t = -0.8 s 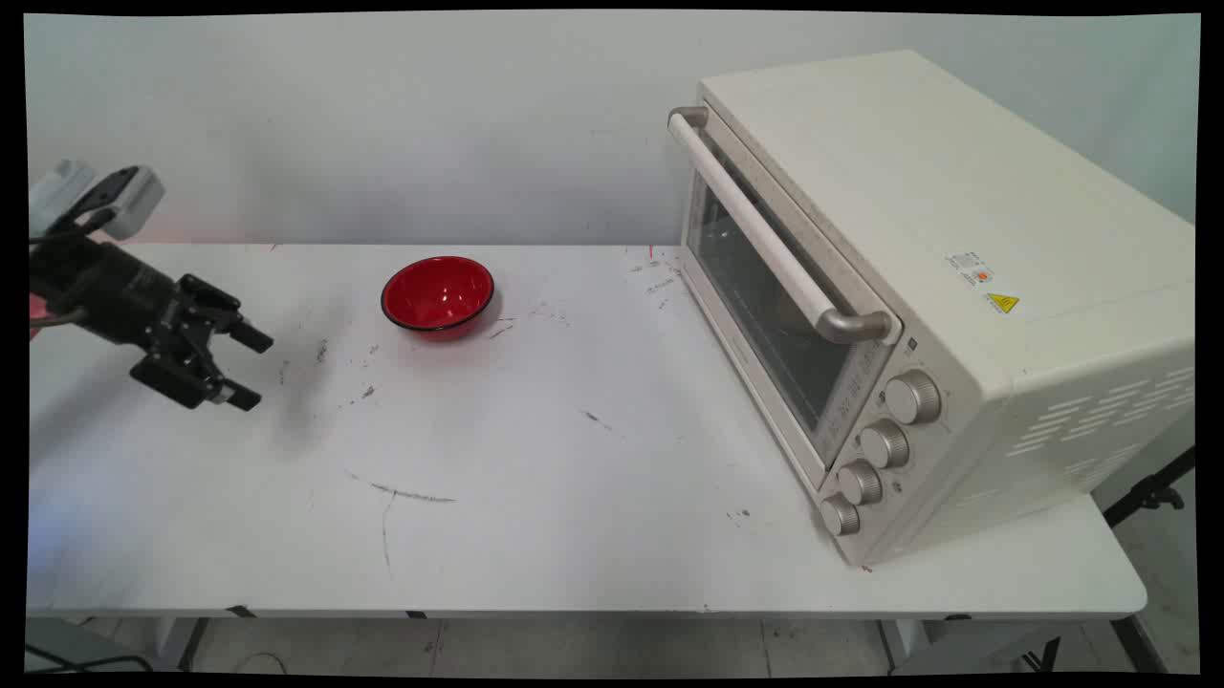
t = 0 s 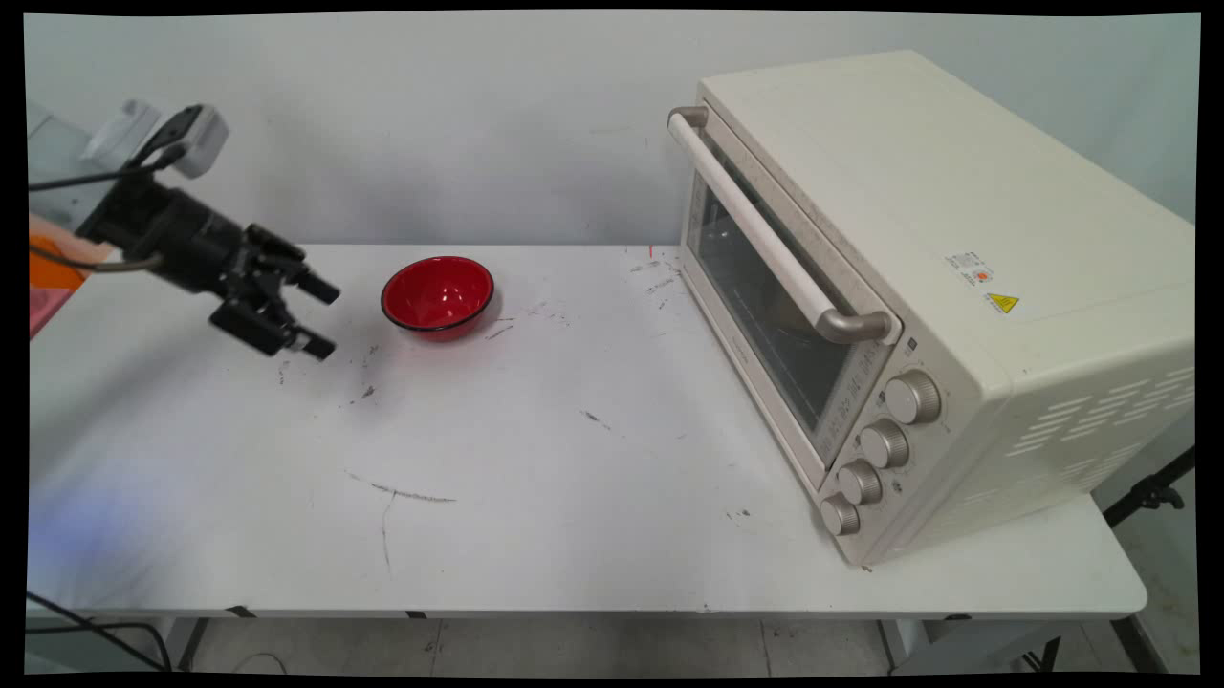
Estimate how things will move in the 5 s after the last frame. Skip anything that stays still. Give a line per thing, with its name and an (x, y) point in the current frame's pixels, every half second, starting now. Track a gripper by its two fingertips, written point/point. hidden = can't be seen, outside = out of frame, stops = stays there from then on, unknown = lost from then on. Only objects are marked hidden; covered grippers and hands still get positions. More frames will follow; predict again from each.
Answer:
black robot gripper: (329, 352)/(337, 296) (396, 310)/(397, 255) (483, 264)/(475, 212) (577, 222)/(563, 172) (653, 193)/(633, 145) (708, 184)/(685, 139) (760, 178)/(734, 136) (781, 187)/(754, 146) (786, 209)/(760, 167) (784, 219)/(759, 179) (769, 231)/(744, 191)

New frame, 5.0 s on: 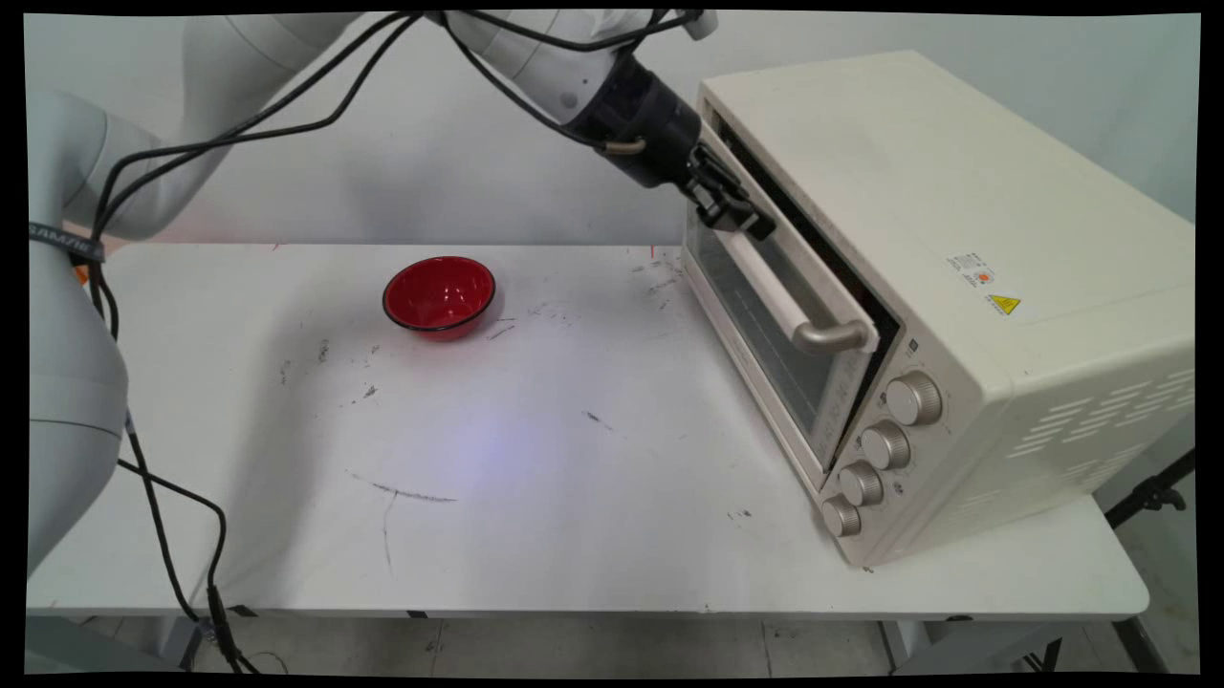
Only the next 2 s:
toaster oven door: (761, 290) (740, 298) (713, 310) (686, 326) (668, 344)
black robot gripper: (769, 231)/(744, 191) (735, 256)/(714, 220) (689, 286)/(670, 252) (640, 317)/(628, 297) (603, 344)/(599, 332)

